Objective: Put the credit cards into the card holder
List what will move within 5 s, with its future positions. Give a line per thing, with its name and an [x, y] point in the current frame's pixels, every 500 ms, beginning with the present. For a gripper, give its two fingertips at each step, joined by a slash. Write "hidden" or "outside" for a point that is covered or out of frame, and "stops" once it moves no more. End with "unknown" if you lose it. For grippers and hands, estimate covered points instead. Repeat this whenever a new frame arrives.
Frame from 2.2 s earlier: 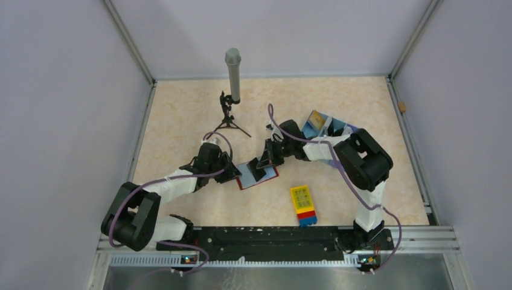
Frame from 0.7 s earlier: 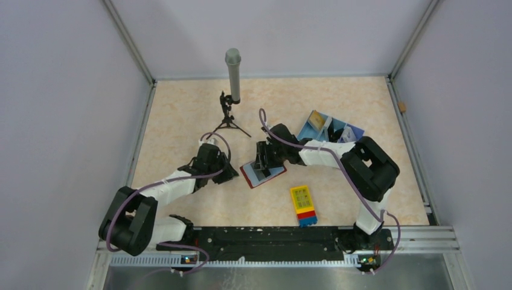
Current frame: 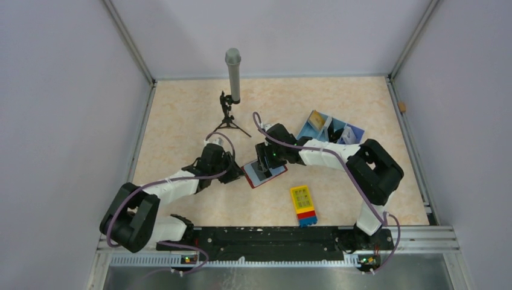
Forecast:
black credit card: [331, 131] [331, 131] [331, 131] [331, 131] hidden hidden hidden [331, 131] [331, 131] [329, 133] [309, 139]
robot's left gripper: [240, 175]/[244, 173] [246, 174]/[248, 172] [246, 173]/[249, 171] [227, 169]/[244, 161] [210, 148]/[231, 144] [207, 151]/[228, 148] [206, 151]/[227, 148] [207, 152]/[228, 149] [208, 152]/[229, 150] [210, 153]/[231, 151] [215, 156]/[234, 154]
robot's right gripper: [258, 169]/[268, 166] [256, 172]/[264, 169] [255, 173]/[262, 171] [283, 139]/[301, 136] [315, 126]/[334, 127] [313, 132]/[330, 133] [314, 128]/[328, 129] [319, 125]/[328, 126] [324, 125]/[327, 125] [331, 123]/[331, 123] [340, 116]/[340, 116]

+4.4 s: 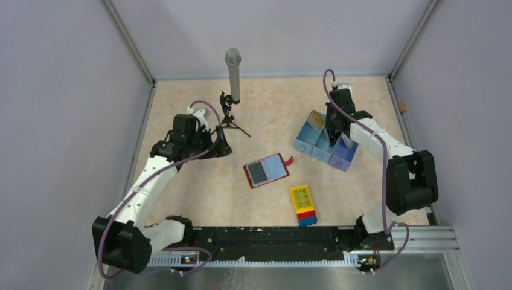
black credit card: [331, 132] [311, 138] [292, 144] [277, 150] [271, 156] [267, 159] [262, 165] [258, 171] stops
robot's left gripper: [210, 153]/[231, 151] [214, 155]/[233, 153] [235, 157]/[248, 156] [260, 153]/[266, 158] [269, 160]/[269, 160] [272, 162]/[272, 162] [265, 168]/[265, 168] [262, 173]/[262, 173] [261, 173]/[261, 173] [262, 174]/[262, 174] [265, 171]/[265, 171]
robot's right gripper: [330, 124]/[330, 124] [340, 118]/[340, 118] [311, 127]/[311, 127] [277, 151]/[277, 151] [274, 153]/[274, 153] [273, 154]/[273, 154] [274, 152]/[282, 150] [284, 158]/[294, 157] [292, 162]/[294, 162] stops

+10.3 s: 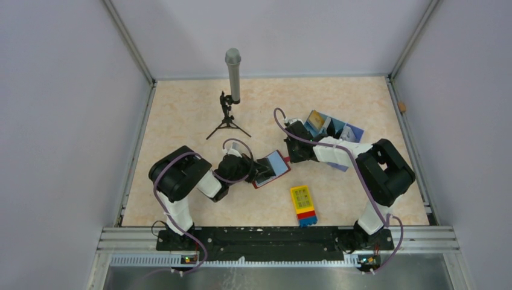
black credit card: [265, 169] [265, 168] [264, 170] [263, 170] [263, 170] [265, 168] [269, 167] [273, 166] stops
robot's left gripper: [269, 168]/[269, 168] [270, 168]/[270, 168] [268, 167]/[273, 162] [259, 167]/[270, 159] [257, 172]/[269, 165] [262, 175]/[273, 168] [266, 172]/[276, 166] [266, 169]/[276, 164] [269, 165]/[279, 160] [268, 163]/[280, 158] [262, 165]/[277, 159]

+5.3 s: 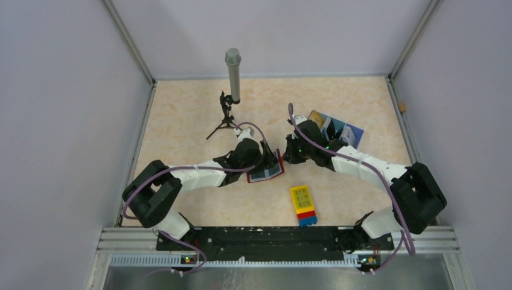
robot's left gripper: [263, 165]/[278, 160] [264, 166]/[279, 162] [260, 165]/[276, 161] [255, 165]/[272, 161] [251, 168]/[269, 163] [246, 167]/[265, 163] [255, 166]/[271, 162] [252, 167]/[269, 162] [249, 167]/[267, 162] [251, 168]/[268, 164] [257, 166]/[272, 163]

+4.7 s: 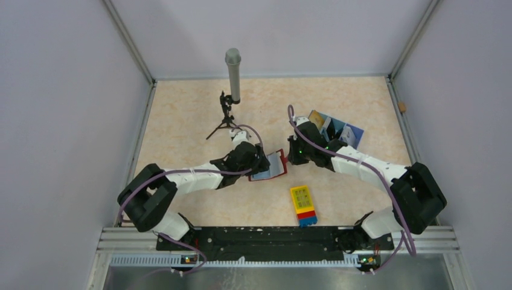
robot's left gripper: [253, 167]/[269, 163] [258, 166]/[274, 163] [258, 167]/[276, 163] [248, 160]/[268, 156] [211, 147]/[233, 143] [205, 150]/[227, 148] stops
robot's right gripper: [289, 159]/[289, 159] [289, 160]/[289, 160] [291, 160]/[291, 160] [302, 148]/[313, 146] [333, 134]/[351, 137] [335, 134]/[348, 137] [341, 133]/[344, 134] [341, 131]/[343, 132] [337, 133]/[343, 134] [336, 134]/[340, 134] [337, 133]/[337, 133]

